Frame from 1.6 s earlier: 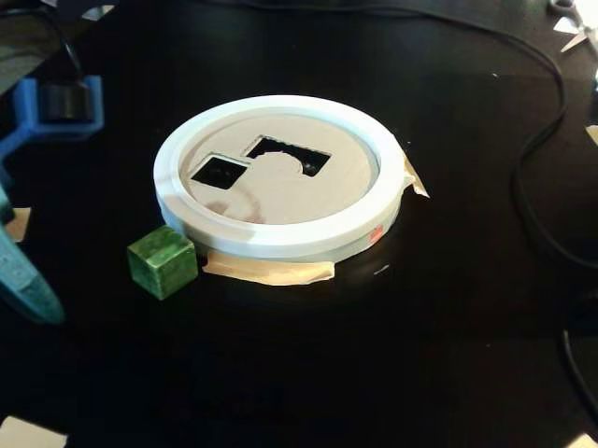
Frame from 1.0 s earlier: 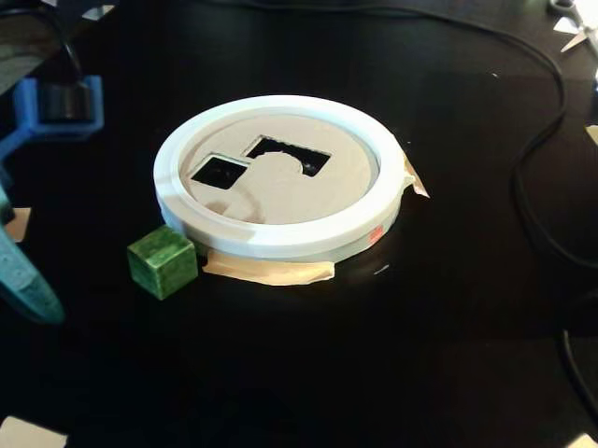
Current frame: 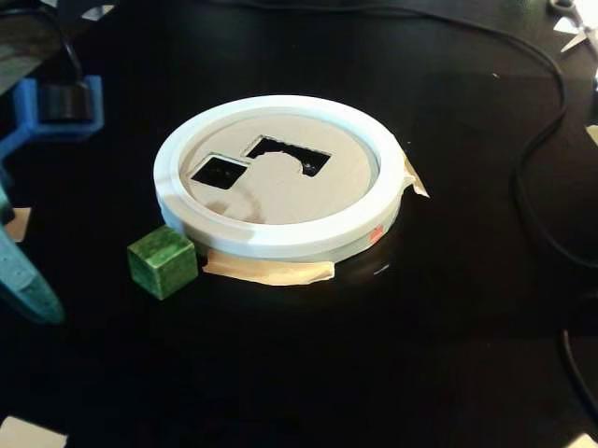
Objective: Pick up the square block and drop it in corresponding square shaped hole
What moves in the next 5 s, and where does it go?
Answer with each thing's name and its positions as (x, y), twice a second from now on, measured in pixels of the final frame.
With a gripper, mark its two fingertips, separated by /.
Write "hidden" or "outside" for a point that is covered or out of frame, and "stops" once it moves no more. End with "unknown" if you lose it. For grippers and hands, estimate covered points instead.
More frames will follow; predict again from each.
green square block: (163, 262) (163, 262) (163, 262) (163, 262) (163, 262) (163, 262) (163, 262) (163, 262) (163, 262) (155, 255) (153, 207)
gripper: (61, 327)/outside (61, 327)/outside (61, 327)/outside (61, 327)/outside (103, 232)/(41, 306) (134, 169)/(75, 229) (107, 214)/(40, 259) (115, 228)/(50, 269) (113, 231)/(64, 262) (106, 239)/(73, 259) (117, 228)/(92, 244)

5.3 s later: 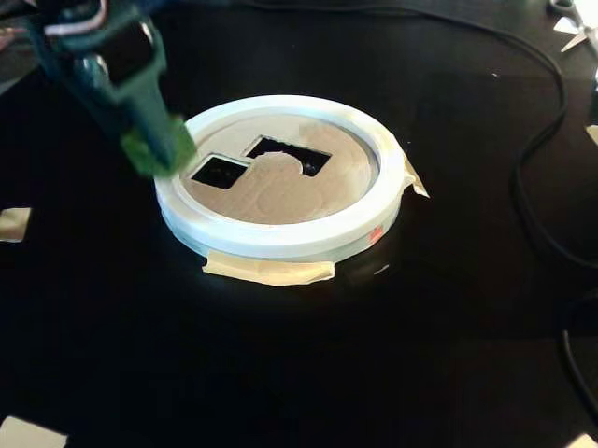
green square block: (159, 145) (196, 81) (212, 139) (220, 159) (214, 161) (212, 161) (212, 161) (212, 161) (212, 161) (212, 161) (217, 164)
gripper: (124, 155)/(102, 174) (168, 98)/(153, 116) (186, 152)/(171, 168) (192, 176)/(176, 192) (152, 157)/(135, 174) (149, 149)/(114, 185) (159, 128)/(126, 169) (168, 122)/(138, 166) (189, 128)/(160, 174) (190, 157)/(158, 202) (211, 158)/(182, 207)

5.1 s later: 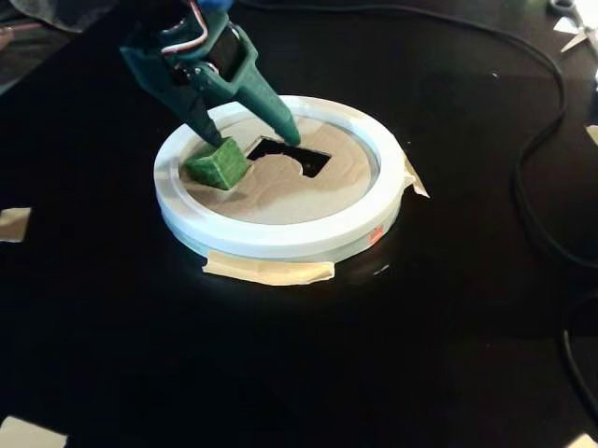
gripper: (213, 163)/(185, 212) (209, 169)/(181, 218) (198, 180)/(170, 229) (192, 187)/(163, 236) (196, 190)/(166, 240) (213, 193)/(187, 245) (201, 199)/(171, 252) (154, 170)/(111, 222) (96, 174)/(42, 233) (75, 255)/(3, 324) (79, 297)/(15, 367)

